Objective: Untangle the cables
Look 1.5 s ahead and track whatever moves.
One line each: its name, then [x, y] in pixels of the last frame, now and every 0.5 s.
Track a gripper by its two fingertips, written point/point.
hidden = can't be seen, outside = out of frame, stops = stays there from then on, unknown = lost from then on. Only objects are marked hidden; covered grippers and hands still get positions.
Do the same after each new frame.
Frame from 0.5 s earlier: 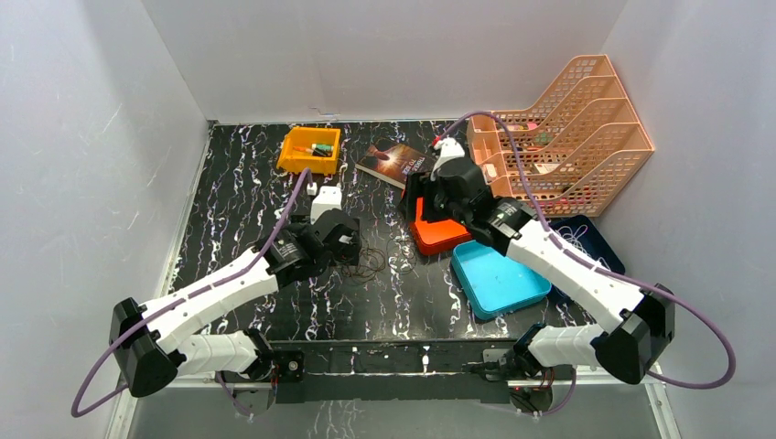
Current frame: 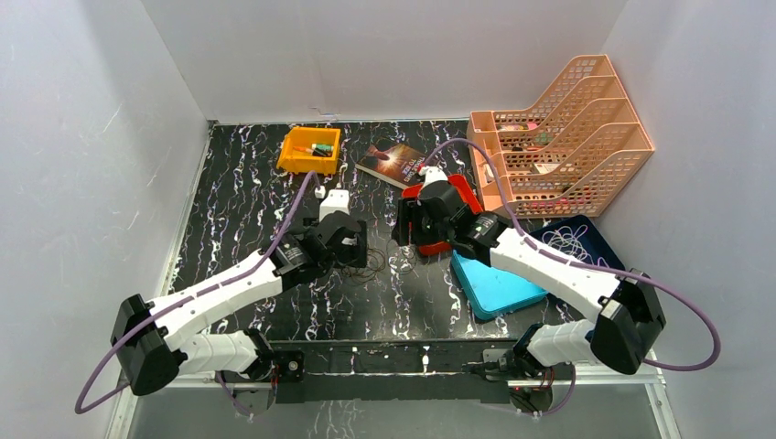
robot's right gripper: [393, 233]/[414, 231] [409, 244]/[429, 245] [410, 247]/[420, 248] [413, 245]/[413, 245]

